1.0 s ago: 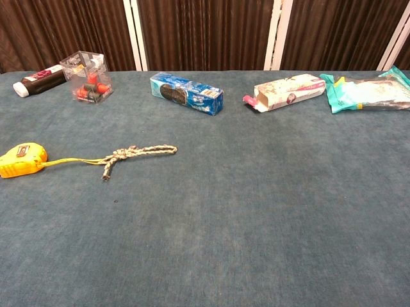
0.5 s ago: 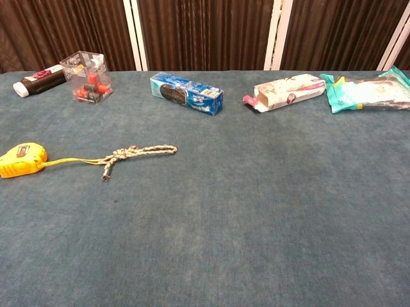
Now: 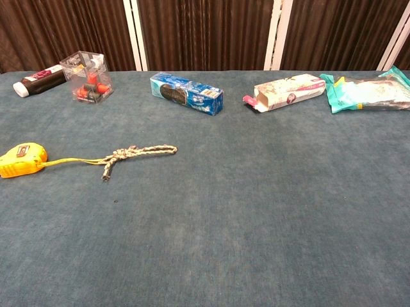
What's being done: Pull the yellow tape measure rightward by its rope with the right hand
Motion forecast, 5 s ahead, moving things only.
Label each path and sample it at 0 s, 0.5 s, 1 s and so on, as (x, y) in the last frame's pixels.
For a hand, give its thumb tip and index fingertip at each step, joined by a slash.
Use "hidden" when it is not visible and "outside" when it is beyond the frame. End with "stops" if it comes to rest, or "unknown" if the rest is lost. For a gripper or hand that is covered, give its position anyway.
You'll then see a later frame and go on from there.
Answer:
right robot hand: outside (367, 141)/(332, 82) (242, 146)/(223, 106) (218, 132)/(211, 112) (192, 145)/(186, 127) (179, 155)/(176, 139) (169, 161)/(167, 148) (167, 158)/(165, 150) (167, 159)/(164, 153) (166, 160)/(164, 154) (170, 159)/(167, 153)

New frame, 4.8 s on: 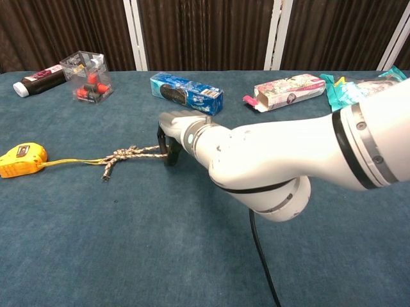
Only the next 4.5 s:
yellow tape measure: (23, 160) (24, 161) (27, 161) (45, 162) (87, 163) (162, 168) (245, 171) (270, 171) stops
knotted braided rope: (133, 155) (135, 154) (140, 153) (157, 147) (200, 144) (285, 139) (376, 135) (389, 169) (388, 179) (388, 179)
right robot hand: (166, 161)/(164, 155) (175, 157)/(173, 151) (186, 152)/(183, 146) (205, 144)/(202, 139) (250, 136)/(248, 131) (340, 127)/(337, 122) outside outside outside outside

